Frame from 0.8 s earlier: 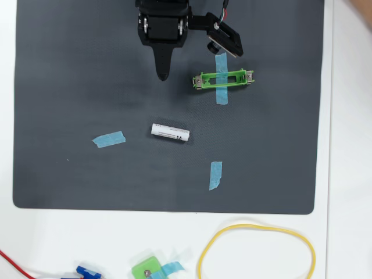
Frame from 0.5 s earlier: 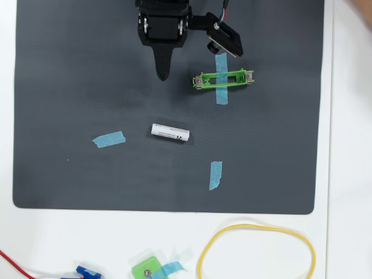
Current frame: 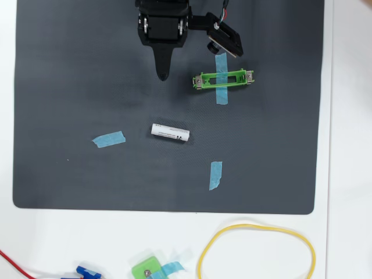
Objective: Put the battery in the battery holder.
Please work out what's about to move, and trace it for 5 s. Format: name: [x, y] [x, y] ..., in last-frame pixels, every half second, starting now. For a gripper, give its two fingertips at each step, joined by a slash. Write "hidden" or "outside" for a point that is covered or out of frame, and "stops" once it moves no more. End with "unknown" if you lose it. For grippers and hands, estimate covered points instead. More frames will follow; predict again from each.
white cylindrical battery: [170, 133] [170, 133] [170, 133] [170, 133] [170, 133] [170, 133] [170, 133] [170, 124] [193, 101] [217, 82] [228, 74]
black robot gripper: [163, 80]/[163, 77] [190, 99]/[189, 95] [200, 119]/[200, 115] [187, 144]/[187, 138] [186, 153]/[187, 125] [181, 160]/[183, 121] [178, 152]/[180, 116] [177, 134]/[178, 113] [201, 106]/[201, 94] [226, 87]/[224, 75] [236, 78]/[235, 67]

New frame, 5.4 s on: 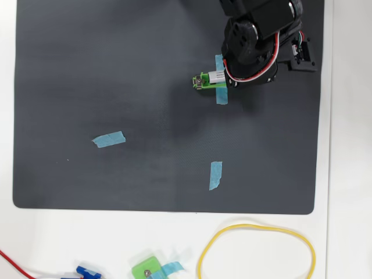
black robot gripper: [236, 80]/[234, 69] [238, 84]/[236, 73] [238, 84]/[236, 73] [236, 84]/[234, 73] [235, 86]/[233, 72] [236, 93]/[233, 72] [235, 81]/[233, 72] [206, 77]/[205, 73] [169, 84]/[169, 80] stops

